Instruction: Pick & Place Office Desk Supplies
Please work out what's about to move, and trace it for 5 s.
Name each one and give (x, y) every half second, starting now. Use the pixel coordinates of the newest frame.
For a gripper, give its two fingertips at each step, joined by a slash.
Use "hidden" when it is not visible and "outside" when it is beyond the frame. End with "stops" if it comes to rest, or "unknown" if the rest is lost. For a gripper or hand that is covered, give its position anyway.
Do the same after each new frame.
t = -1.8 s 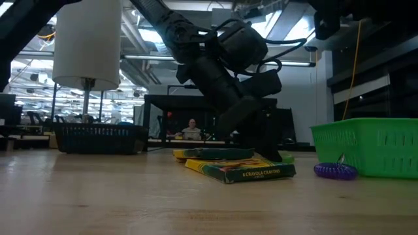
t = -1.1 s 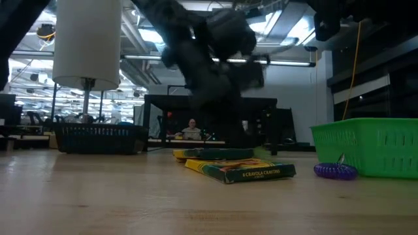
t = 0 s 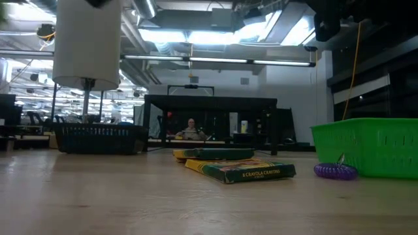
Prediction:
robot's left gripper: outside outside outside outside outside (76, 6)/outside (198, 72)/(196, 59) (251, 119)/(258, 109) (302, 144)/(322, 136) (294, 171)/(315, 169) (311, 169)/(336, 163)

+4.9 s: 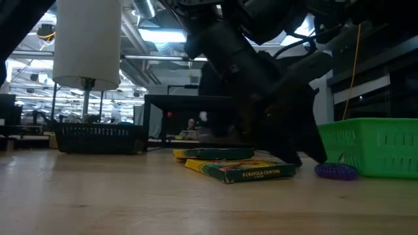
purple coil keychain: (336, 171) (338, 171) (339, 172) (339, 171) (337, 170) (334, 162) (323, 157) (319, 159) (312, 160) (296, 146) (284, 110)
robot's left gripper: (306, 170)/(331, 164) (309, 173)/(335, 166) (319, 172)/(348, 161) (308, 178)/(338, 173) (283, 194)/(310, 195) (269, 207)/(294, 214) (296, 192)/(320, 194) (294, 205)/(297, 205) (298, 170)/(299, 170) (281, 173)/(281, 174) (280, 97)/(280, 97)

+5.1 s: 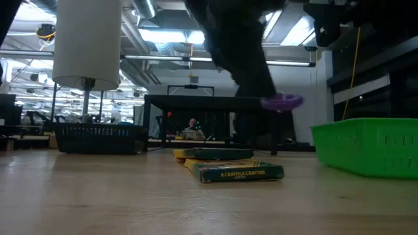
purple coil keychain: (281, 102) (205, 35) hidden hidden hidden hidden hidden hidden hidden hidden hidden
robot's left gripper: (271, 82)/(271, 82) (192, 18)/(192, 18) outside outside outside outside outside outside (156, 67)/(158, 62) (157, 71)/(161, 70) (164, 94)/(167, 92)
robot's right gripper: outside/(303, 9) outside/(303, 9) outside/(303, 9) outside/(303, 9) outside/(303, 9) outside/(303, 10) outside outside/(289, 17) (281, 25)/(284, 36) (284, 35)/(290, 44) (273, 54)/(280, 64)

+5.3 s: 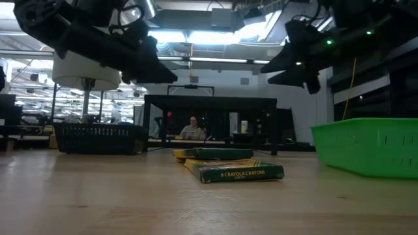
green plastic basket: (375, 148) (375, 148) (381, 148) (388, 148) (398, 147) (416, 146) (417, 145) hidden hidden hidden hidden
robot's left gripper: (174, 79)/(177, 77) (179, 75)/(181, 71) (179, 74)/(181, 71) (180, 73)/(181, 69) (179, 76)/(180, 72) (179, 77)/(180, 73) stops
robot's right gripper: (261, 73)/(268, 83) (225, 68)/(228, 81) (252, 117)/(252, 117) (306, 129)/(306, 130) (350, 140)/(350, 140) (413, 136)/(413, 136) outside outside outside (260, 118)/(260, 119) (234, 155)/(242, 167)

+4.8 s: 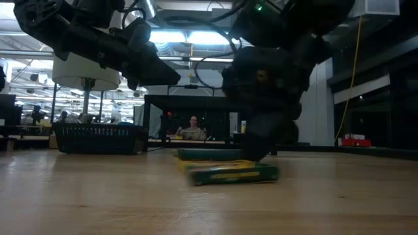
Crayola crayon box: (228, 172) (224, 173) (220, 173) stops
Crayola crayon box: (210, 155) (202, 155) (195, 155) (192, 155) (192, 155) (192, 155) (192, 155) (192, 155) (192, 155) (192, 155) (186, 155)
robot's right gripper: (242, 159)/(246, 164) (232, 154)/(243, 168) (253, 151)/(266, 162) (293, 129)/(305, 131) (284, 131)/(298, 135) (255, 126)/(269, 145) (258, 126)/(272, 147) (240, 138)/(256, 158) (217, 147)/(236, 167) (214, 148)/(234, 168) (210, 146)/(229, 167)

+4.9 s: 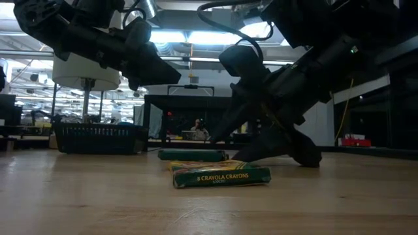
Crayola crayon box: (218, 174) (219, 174) (227, 172) stops
Crayola crayon box: (192, 155) (163, 155) (167, 152) (184, 133) (244, 123) (334, 99) (406, 99) (417, 88) hidden hidden hidden
robot's left gripper: (178, 79)/(180, 74) (179, 78)/(180, 73) (179, 78)/(180, 73) (179, 77)/(180, 72) (179, 66)/(180, 61) stops
robot's right gripper: (212, 146)/(231, 167) (175, 148)/(195, 167) (187, 159)/(187, 159) (197, 119)/(197, 119) (249, 101)/(249, 101) (339, 83)/(339, 83) outside outside outside outside outside

